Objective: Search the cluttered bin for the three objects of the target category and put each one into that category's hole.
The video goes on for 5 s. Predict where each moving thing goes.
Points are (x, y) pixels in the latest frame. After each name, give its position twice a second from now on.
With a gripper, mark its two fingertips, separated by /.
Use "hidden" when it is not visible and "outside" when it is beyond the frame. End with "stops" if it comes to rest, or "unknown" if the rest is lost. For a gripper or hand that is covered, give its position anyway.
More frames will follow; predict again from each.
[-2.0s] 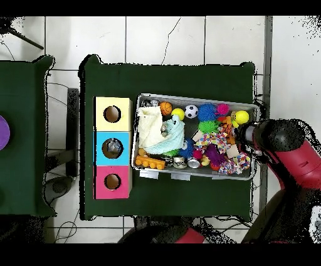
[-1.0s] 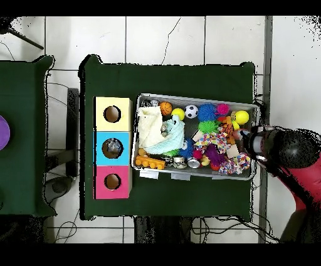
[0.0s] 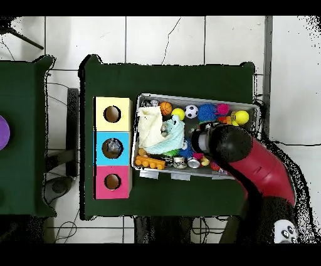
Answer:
gripper: (209, 134)/(210, 141) (185, 133)/(187, 139) (167, 126)/(169, 133) (162, 128)/(162, 134) (157, 128)/(157, 134) (149, 127)/(149, 134) (140, 127)/(139, 134) (138, 125)/(137, 132) (138, 122)/(137, 128) (133, 122)/(132, 128) (130, 119)/(129, 126)

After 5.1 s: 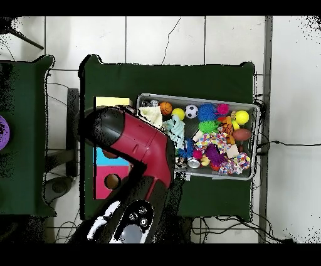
gripper: (130, 118)/(128, 125) (130, 117)/(128, 123) (135, 125)/(132, 131) (149, 133)/(146, 140) (148, 136)/(145, 143) (136, 135)/(133, 142) (130, 134)/(127, 140) (124, 131)/(121, 137) (119, 129)/(117, 135) stops

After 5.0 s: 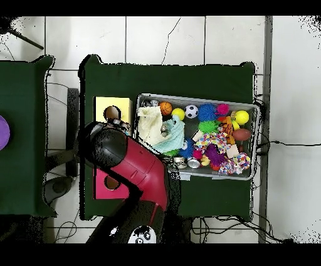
gripper: (119, 129)/(117, 135) (121, 130)/(119, 136) (120, 133)/(118, 139) (120, 131)/(118, 137) (125, 123)/(122, 129) (124, 122)/(122, 128) (127, 126)/(125, 132) (130, 124)/(127, 129) (134, 124)/(131, 129) (134, 125)/(132, 131) (126, 144)/(125, 151)

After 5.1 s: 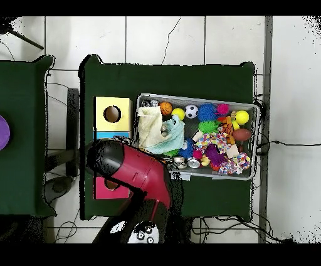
gripper: (125, 148)/(124, 155) (127, 147)/(126, 154) (128, 139)/(126, 146) (115, 153)/(114, 161) (113, 160)/(112, 168) (121, 157)/(120, 164) (124, 150)/(122, 157) (120, 151)/(118, 157) (119, 156)/(118, 161) (122, 156)/(121, 161) (122, 156)/(121, 162)

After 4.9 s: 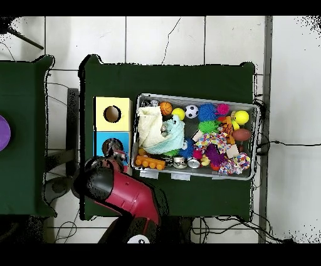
gripper: (123, 156)/(121, 162) (120, 156)/(119, 161) (117, 154)/(116, 159) (117, 154)/(116, 159) (117, 153)/(116, 158) (117, 153)/(116, 158) (117, 153)/(116, 158) (118, 153)/(116, 158) (118, 152)/(116, 157) (121, 147)/(120, 151) (121, 146)/(120, 150)

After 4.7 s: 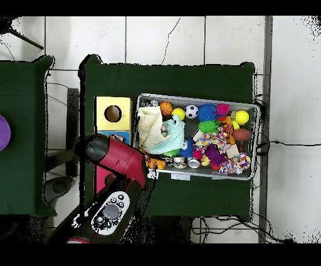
gripper: (122, 146)/(121, 151) (121, 146)/(120, 150) (121, 145)/(120, 149) (121, 144)/(119, 154) (121, 144)/(119, 154) (121, 144)/(119, 154) (120, 145)/(118, 155) (124, 140)/(122, 150) (146, 127)/(143, 138) (178, 130)/(174, 140) (178, 138)/(178, 138)

